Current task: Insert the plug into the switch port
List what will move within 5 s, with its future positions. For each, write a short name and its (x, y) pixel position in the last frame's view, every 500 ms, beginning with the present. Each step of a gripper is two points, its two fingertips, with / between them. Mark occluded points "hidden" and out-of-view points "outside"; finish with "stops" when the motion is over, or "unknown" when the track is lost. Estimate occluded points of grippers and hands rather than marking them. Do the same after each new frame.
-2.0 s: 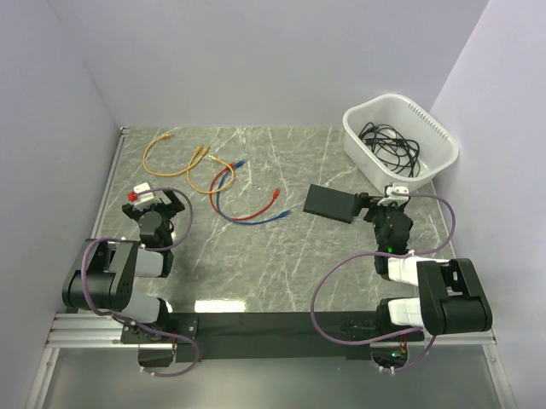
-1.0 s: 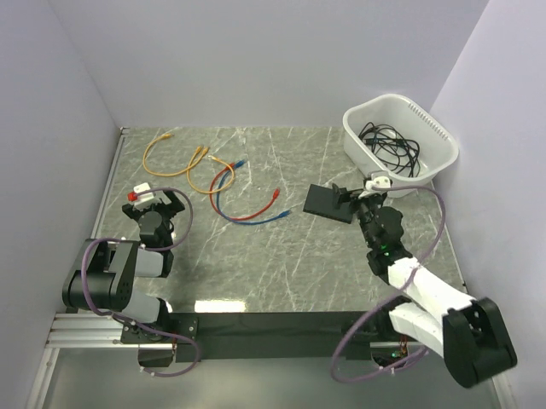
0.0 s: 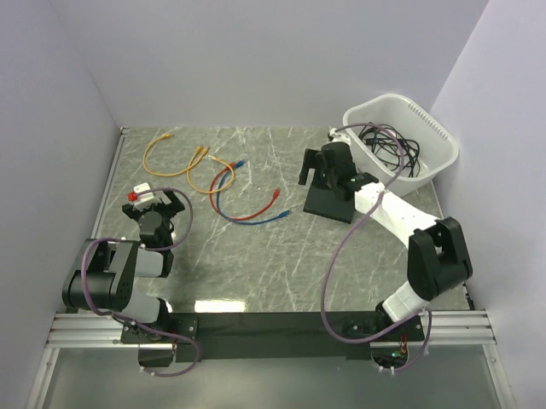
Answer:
black network switch: (329, 204) (329, 204) (329, 204) (329, 203) (320, 200) (287, 189) (280, 185) stops
red ethernet cable: (241, 195) (241, 195) (241, 195) (241, 195) (241, 202) (240, 232) (246, 246) stops
blue ethernet cable: (248, 196) (248, 196) (248, 196) (248, 196) (251, 200) (261, 217) (267, 233) (269, 239) stops
robot's left gripper: (144, 199)/(171, 189) (144, 199)/(171, 189) (163, 160)/(191, 150) (219, 190)/(242, 187) (241, 201)/(264, 200) (265, 238)/(287, 240) (268, 259)/(292, 263) (238, 206)/(264, 203) (230, 192)/(254, 186) (230, 200)/(253, 195) (228, 197)/(251, 192)
robot's right gripper: (302, 176)/(328, 180) (309, 184)/(335, 189) (338, 193)/(362, 203) (332, 203)/(356, 213) (322, 200)/(345, 209) (285, 195)/(307, 200) (278, 190)/(301, 193) (290, 197)/(313, 199) (282, 225)/(289, 224) (277, 226)/(284, 225) (278, 227)/(278, 227)

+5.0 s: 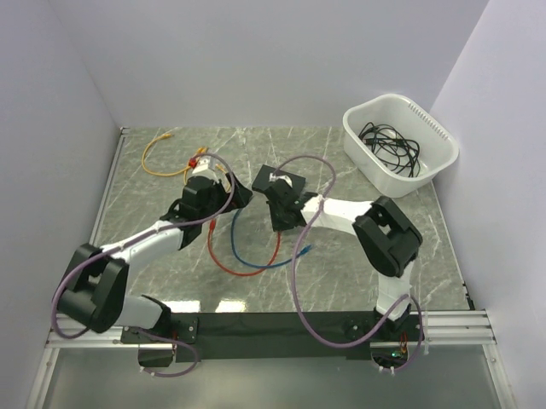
red ethernet cable: (245, 249) (236, 263) (247, 270) (254, 274) (255, 276) (255, 280) (255, 280) (254, 280) (258, 276) (269, 272) (271, 270)
blue ethernet cable: (265, 239) (268, 282) (271, 301) (273, 314) (273, 314) (272, 314) (272, 315) (271, 315) (271, 316) stops
robot's left gripper: (228, 198)/(250, 192) (221, 183)/(239, 184) (244, 189)/(255, 197) (270, 205)/(276, 214) (276, 207)/(282, 217) (277, 213)/(280, 219) (277, 216)/(279, 221) (278, 217)/(280, 224) (281, 198)/(282, 199) (282, 201)/(284, 202) (277, 198)/(278, 198)
robot's right gripper: (278, 228)/(278, 228) (268, 221)/(268, 221) (274, 227)/(274, 227) (275, 229)/(275, 229) (275, 232)/(275, 232) (273, 233)/(273, 233) (272, 233)/(272, 233) (272, 231)/(272, 231) (271, 216)/(284, 199) (270, 211)/(284, 200) (274, 212)/(285, 203)

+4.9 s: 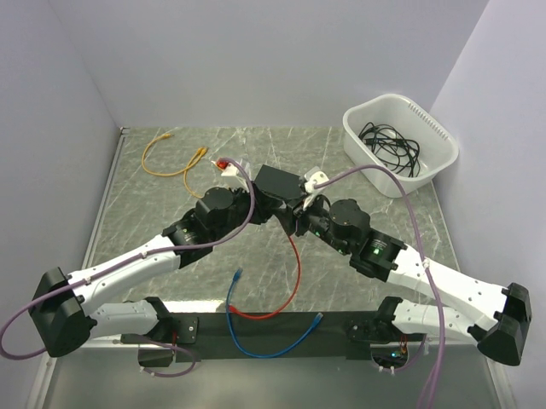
red ethernet cable: (271, 270) (271, 270) (268, 272) (271, 269) (293, 280) (312, 289) (311, 287) (314, 285) (316, 259) (317, 236) (312, 229)
robot's left gripper: (278, 200)/(280, 200) (274, 195)/(276, 195) (275, 195)/(276, 195) (263, 192)/(279, 194) (244, 199)/(257, 215) (254, 210)/(263, 229) (266, 216)/(271, 227) (265, 219)/(265, 222) (265, 207)/(266, 209) (266, 198)/(268, 199) (263, 196)/(265, 196)
robot's right gripper: (272, 210)/(283, 201) (271, 217)/(282, 209) (269, 210)/(272, 208) (268, 204)/(268, 204) (263, 214)/(264, 213) (253, 236)/(253, 235) (253, 235)/(253, 234) (253, 235)/(253, 235) (254, 230)/(258, 213) (262, 215)/(275, 200) (260, 211)/(268, 204)

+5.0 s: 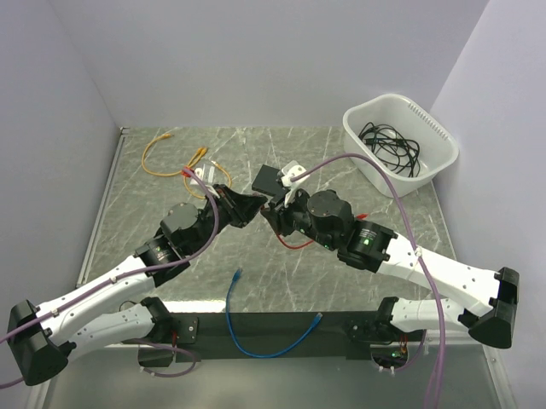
black network switch: (278, 184) (278, 184) (278, 184) (278, 184) (278, 184) (277, 184) (272, 191) (262, 210) (257, 217) stops
red ethernet cable: (311, 228) (308, 226) (307, 223) (336, 216) (349, 217) (346, 214) (340, 212) (327, 213) (319, 224) (318, 246) (301, 247)
robot's left gripper: (264, 196)/(265, 196) (263, 194)/(265, 194) (260, 191)/(268, 191) (230, 175)/(251, 170) (245, 173)/(263, 168) (253, 173)/(269, 167) (254, 184)/(268, 179) (239, 225)/(255, 218) (220, 220)/(239, 211) (229, 208)/(246, 203) (236, 209)/(251, 206)
robot's right gripper: (261, 210)/(268, 204) (258, 207)/(263, 203) (261, 203)/(263, 202) (300, 189)/(302, 189) (310, 188)/(312, 189) (304, 192)/(306, 193) (300, 190)/(302, 191) (284, 199)/(285, 199) (299, 206)/(301, 206) (281, 246)/(283, 245) (264, 252)/(265, 252)

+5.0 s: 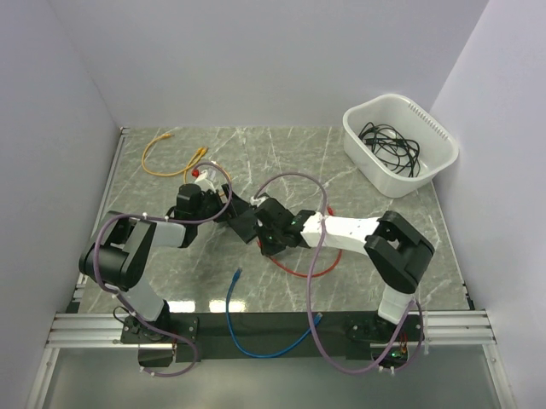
black network switch: (254, 217) (255, 217) (255, 217) (257, 216) (257, 215) (257, 215) (259, 214) (265, 210) (268, 214) stops
red ethernet cable: (299, 247) (293, 247) (293, 245) (296, 242) (296, 242) (295, 240) (297, 240) (306, 233) (309, 225) (302, 226) (304, 224)
robot's left gripper: (236, 209)/(251, 206) (236, 210)/(251, 206) (236, 210)/(251, 207) (236, 211)/(250, 208) (236, 213)/(250, 210) (237, 212)/(250, 210) (240, 211)/(251, 210) (246, 209)/(256, 210) (249, 210)/(260, 214) (250, 211)/(259, 214) (254, 210)/(262, 213)
robot's right gripper: (263, 253)/(265, 253) (256, 255)/(257, 255) (258, 253)/(260, 252) (263, 249)/(265, 248) (264, 249)/(265, 248) (262, 246)/(263, 245) (264, 246)/(265, 245) (273, 240)/(274, 239) (272, 243)/(273, 242) (271, 244)/(272, 243) (275, 241)/(277, 240)

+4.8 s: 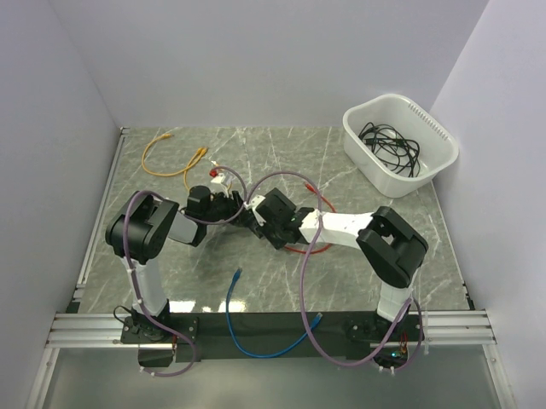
black network switch: (268, 213) (265, 215) (259, 218) (255, 218) stops
yellow ethernet cable: (207, 175) (207, 175) (207, 175) (207, 175) (207, 175) (207, 175) (207, 175) (221, 168) (242, 165) (262, 172) (275, 207)
yellow ethernet cable: (171, 156) (171, 156) (171, 156) (171, 156) (171, 156) (171, 156) (171, 156) (170, 168) (196, 173) (224, 175) (224, 175)
robot's left gripper: (250, 211)/(258, 213) (255, 212)/(263, 215) (244, 222)/(260, 221) (223, 229)/(245, 223) (185, 194)/(205, 181) (180, 165)/(199, 158) (185, 161)/(205, 157) (198, 159)/(198, 159) (207, 130)/(207, 130) (281, 150)/(281, 150) (298, 201)/(298, 201)
robot's right gripper: (274, 241)/(275, 240) (278, 242)/(279, 241) (277, 244)/(278, 242) (260, 242)/(277, 227) (259, 221)/(282, 208) (265, 218)/(289, 208) (265, 222)/(288, 212) (265, 223)/(288, 212) (278, 214)/(303, 207) (320, 179)/(350, 184) (317, 196)/(339, 197)

